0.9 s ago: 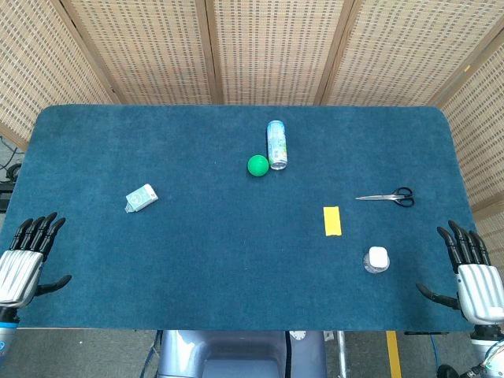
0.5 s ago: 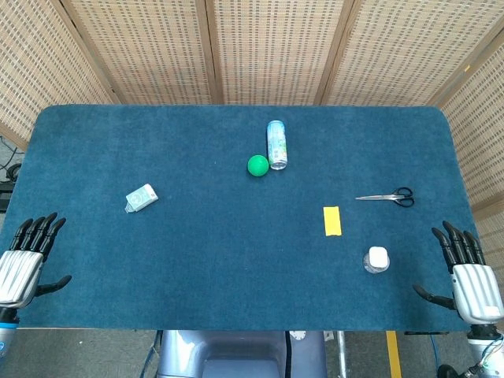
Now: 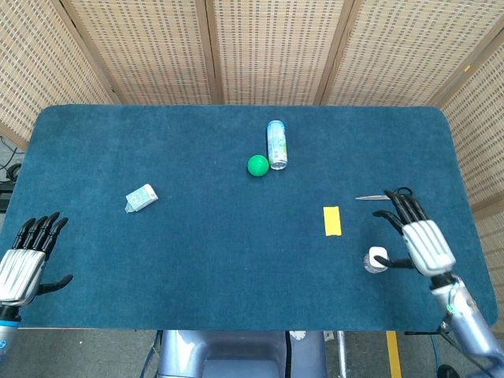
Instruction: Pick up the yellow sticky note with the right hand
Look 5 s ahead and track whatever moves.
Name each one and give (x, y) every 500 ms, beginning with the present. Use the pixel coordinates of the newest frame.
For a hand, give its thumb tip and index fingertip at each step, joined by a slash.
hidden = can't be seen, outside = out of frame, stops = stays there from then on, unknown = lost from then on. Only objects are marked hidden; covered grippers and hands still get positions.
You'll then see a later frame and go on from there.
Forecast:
right robot hand: (375, 258)/(373, 214) (344, 242)/(337, 207) (328, 235)/(320, 209) (326, 239)/(318, 215) (327, 238)/(320, 215) (330, 229)/(325, 207) (337, 221)/(333, 199) (336, 230)/(332, 209) (334, 235)/(332, 217) (332, 235)/(331, 222) (331, 231)/(334, 225)

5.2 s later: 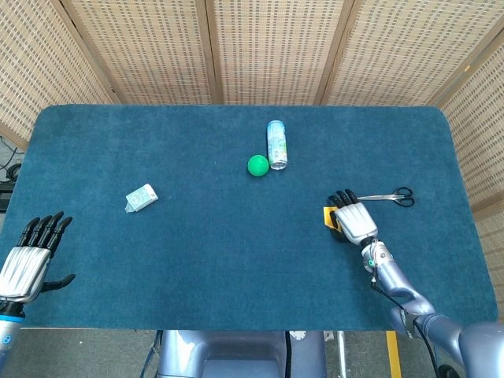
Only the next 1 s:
yellow sticky note: (332, 218) (334, 212) (352, 180)
right robot hand: (332, 229)/(336, 227) (336, 215)/(341, 213) (356, 180)/(362, 179)

